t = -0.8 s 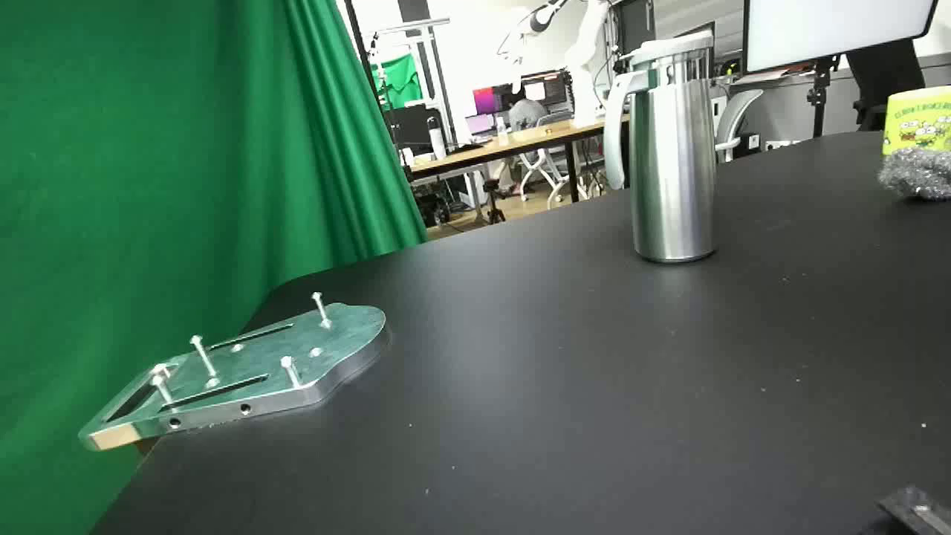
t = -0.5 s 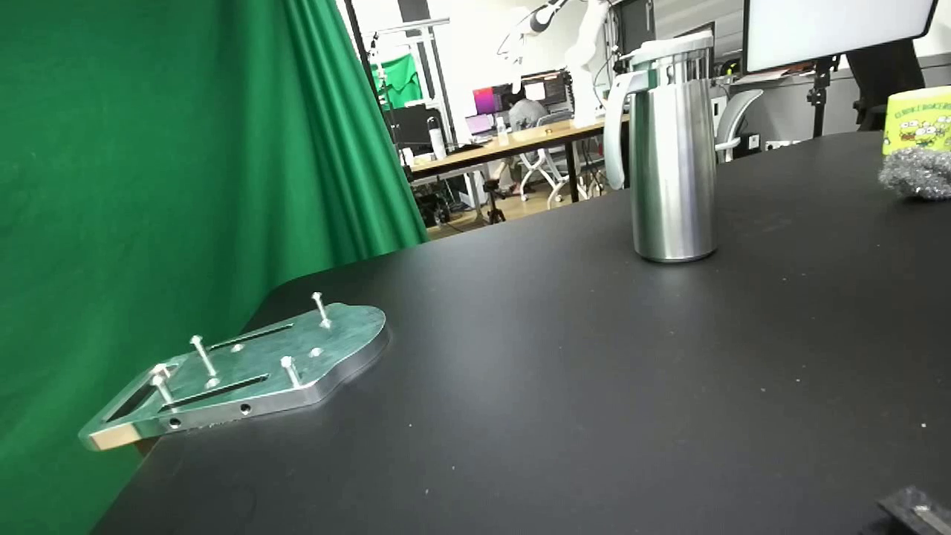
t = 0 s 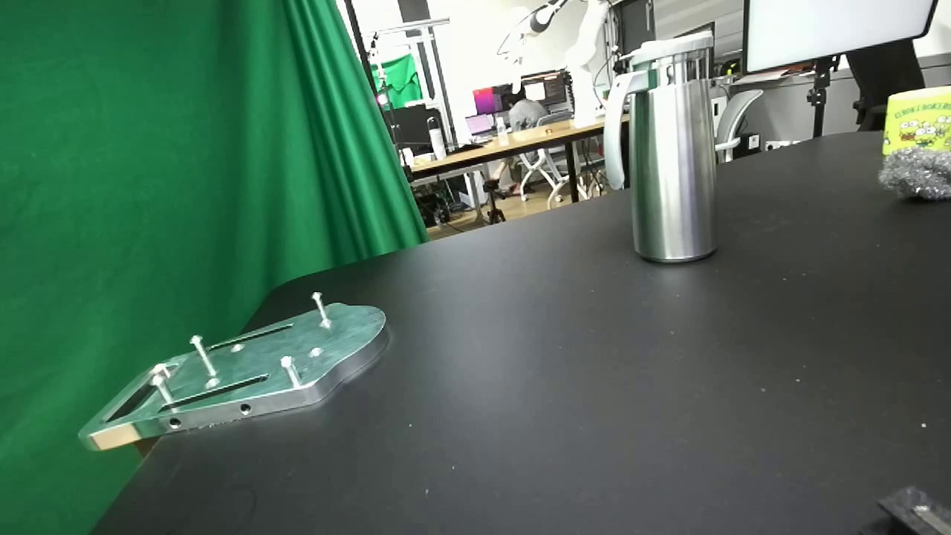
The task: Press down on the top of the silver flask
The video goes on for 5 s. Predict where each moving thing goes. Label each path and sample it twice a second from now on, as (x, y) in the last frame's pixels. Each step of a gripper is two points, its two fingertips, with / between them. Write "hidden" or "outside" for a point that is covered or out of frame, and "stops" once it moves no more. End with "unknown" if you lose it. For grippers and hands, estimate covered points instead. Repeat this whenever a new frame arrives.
black robot gripper: outside outside outside outside (661, 25)/(673, 22) (660, 39)/(672, 38) (660, 40)/(672, 39) (646, 42)/(658, 39) (647, 45)/(659, 42) (649, 49)/(661, 46) (641, 31)/(652, 28)

